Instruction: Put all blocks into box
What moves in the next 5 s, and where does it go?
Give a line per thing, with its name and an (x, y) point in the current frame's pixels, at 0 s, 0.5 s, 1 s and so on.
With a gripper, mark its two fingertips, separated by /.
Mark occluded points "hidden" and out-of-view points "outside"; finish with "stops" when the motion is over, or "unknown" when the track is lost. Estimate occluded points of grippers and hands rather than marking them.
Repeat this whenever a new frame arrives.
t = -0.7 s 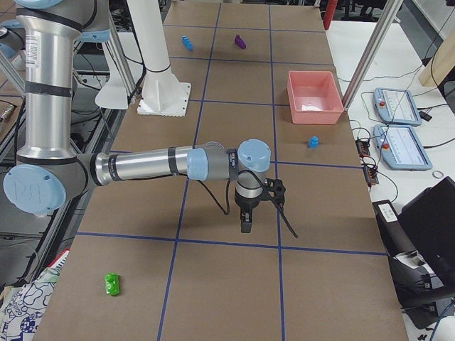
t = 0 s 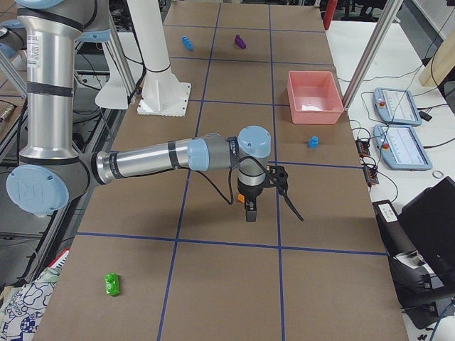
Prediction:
orange block: (245, 195) (245, 195) (245, 195) (245, 195) (245, 195) (247, 192) (248, 188) (250, 185) (273, 143) (293, 106) (306, 86)
robot's right gripper: (248, 196)/(250, 219) (265, 172)/(273, 193) (268, 155)/(280, 171) (257, 161)/(271, 174) (247, 182)/(262, 194) (240, 188)/(255, 199) (242, 189)/(251, 196) (249, 183)/(254, 188) (275, 141)/(279, 146) (296, 98)/(298, 103) (312, 85)/(314, 89)

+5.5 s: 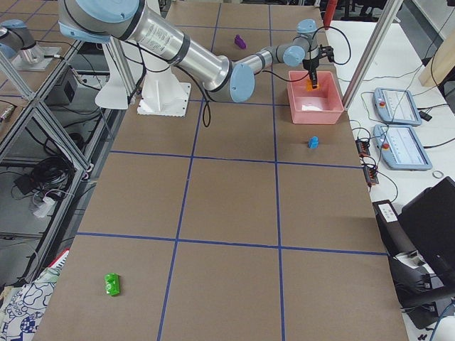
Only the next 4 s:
orange block: (312, 85) (307, 91) (302, 96) stops
robot's left gripper: outside outside outside outside outside/(258, 4) (259, 15)/(251, 20) (253, 30)/(244, 35) (247, 36)/(238, 41) (244, 39)/(236, 42)
robot's right gripper: (313, 84)/(314, 88) (307, 85)/(308, 90) (304, 82)/(306, 90) (307, 74)/(311, 85) (302, 86)/(307, 99) (282, 107)/(286, 121) (264, 120)/(269, 135) (256, 126)/(261, 141) (255, 126)/(260, 141)

